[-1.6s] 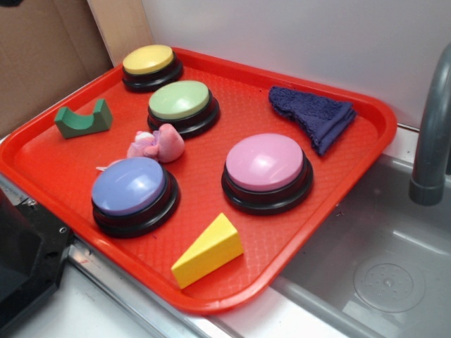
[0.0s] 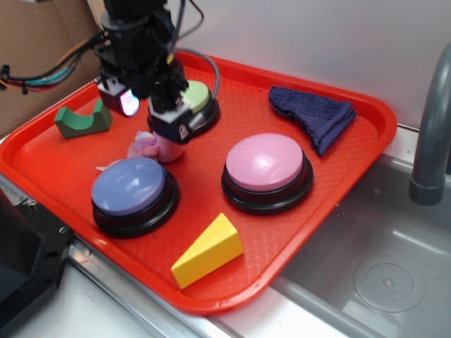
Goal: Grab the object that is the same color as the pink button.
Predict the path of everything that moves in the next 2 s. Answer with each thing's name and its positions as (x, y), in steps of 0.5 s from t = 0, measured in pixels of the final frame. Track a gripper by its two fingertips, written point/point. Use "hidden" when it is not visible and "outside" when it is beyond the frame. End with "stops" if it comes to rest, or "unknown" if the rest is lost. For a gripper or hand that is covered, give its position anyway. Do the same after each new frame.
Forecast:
pink plush bunny: (151, 147) (149, 148) (148, 146) (144, 131) (119, 79)
robot's right gripper: (134, 112)/(177, 130) (141, 138)/(183, 158) (147, 137)/(185, 155) (154, 127)/(177, 138) (140, 59)/(159, 65)

